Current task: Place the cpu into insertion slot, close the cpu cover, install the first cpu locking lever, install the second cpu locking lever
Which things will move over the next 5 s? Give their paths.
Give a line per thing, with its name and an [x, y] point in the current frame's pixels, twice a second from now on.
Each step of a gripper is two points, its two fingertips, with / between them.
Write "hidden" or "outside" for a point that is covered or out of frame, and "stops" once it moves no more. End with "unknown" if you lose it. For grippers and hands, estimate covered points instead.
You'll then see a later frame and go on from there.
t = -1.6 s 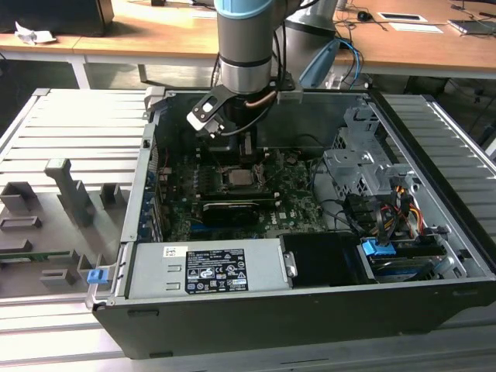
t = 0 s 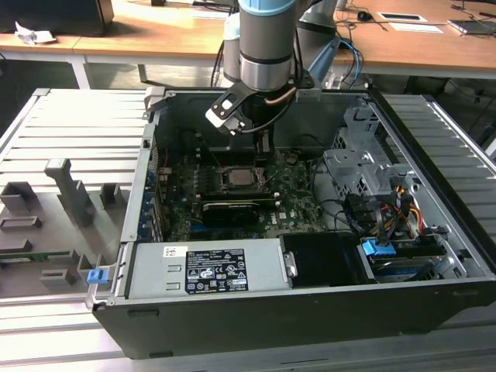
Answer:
gripper: [262, 167]/[262, 167] [266, 167]/[266, 167] [267, 164]/[267, 164] [268, 156]/[268, 156] [275, 155]/[275, 154] [281, 155]/[281, 154] [285, 154]/[285, 154] [288, 154]/[288, 154] [290, 157]/[290, 157] [289, 160]/[289, 159] [284, 160]/[284, 159]

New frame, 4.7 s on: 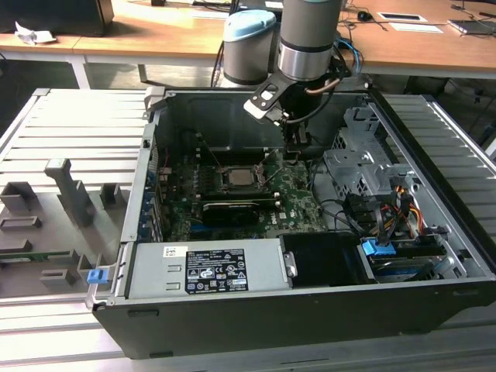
metal cpu cover: [270, 167] [266, 165] [264, 165] [260, 164] [256, 165] [252, 168] [249, 171] [245, 174] [242, 177] stops
metal cpu locking lever: [212, 155] [212, 155] [212, 155] [212, 155] [214, 154] [219, 155] [224, 157] [230, 158] [236, 159] stops
gripper: [288, 160]/[287, 159] [283, 160]/[283, 159] [280, 160]/[280, 160] [274, 160]/[274, 160] [266, 160]/[266, 160] [257, 161]/[257, 161] [247, 164]/[247, 164] [242, 166]/[241, 166] stops

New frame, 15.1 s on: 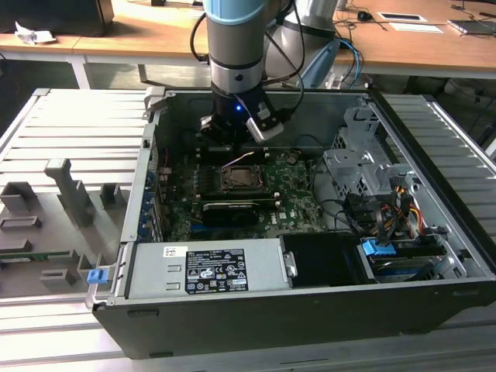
gripper: [236, 156]/[236, 156] [236, 159]/[236, 159] [236, 158]/[236, 158] [237, 160]/[236, 160] [238, 156]/[237, 156] [244, 157]/[243, 157] [244, 158]/[244, 158] [244, 158]/[244, 158] [245, 159]/[244, 159] [247, 159]/[247, 159] [248, 161]/[248, 161]

